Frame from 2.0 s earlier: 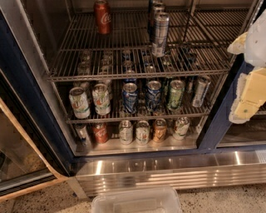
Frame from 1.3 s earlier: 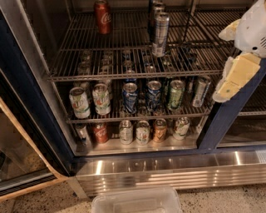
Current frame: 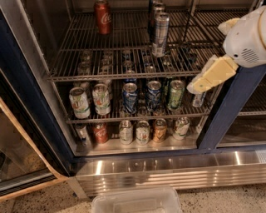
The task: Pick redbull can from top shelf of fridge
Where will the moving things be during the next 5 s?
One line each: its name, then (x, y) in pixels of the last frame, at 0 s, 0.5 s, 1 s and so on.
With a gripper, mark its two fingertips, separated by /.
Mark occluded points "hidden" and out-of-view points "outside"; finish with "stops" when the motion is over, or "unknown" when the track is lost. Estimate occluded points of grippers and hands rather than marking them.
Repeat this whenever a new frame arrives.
robot gripper with yellow fingers: (190, 89)/(219, 27) (187, 82)/(221, 19) (181, 80)/(218, 20) (173, 79)/(212, 26) (165, 79)/(207, 31) (162, 74)/(207, 30) (157, 65)/(204, 29) (151, 56)/(201, 28) (148, 52)/(198, 26) (143, 47)/(193, 23) (138, 43)/(188, 21)

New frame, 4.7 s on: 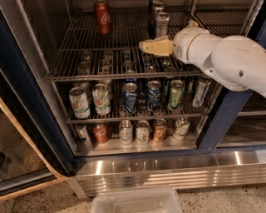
silver and blue Red Bull can: (160, 35) (160, 35) (160, 35) (160, 35) (160, 35) (161, 35) (161, 35) (161, 34) (162, 34) (167, 33) (170, 27)
robot gripper with yellow fingers: (140, 45)/(191, 22) (138, 41)/(186, 21) (138, 36)/(180, 20) (137, 38)/(188, 22) (137, 37)/(192, 21) (136, 36)/(191, 20) (134, 36)/(186, 19) (143, 32)/(182, 20) (149, 29)/(174, 22) (155, 27)/(179, 20) (158, 22)/(182, 13)

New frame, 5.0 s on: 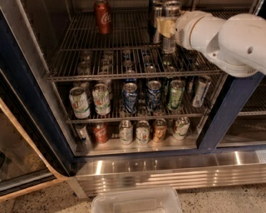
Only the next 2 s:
silver and blue Red Bull can: (170, 27) (167, 30) (164, 31) (157, 33) (147, 35)
robot gripper with yellow fingers: (158, 22)/(182, 13) (154, 24)/(178, 15) (151, 25)/(176, 16) (143, 27)/(172, 17) (130, 27)/(162, 17)

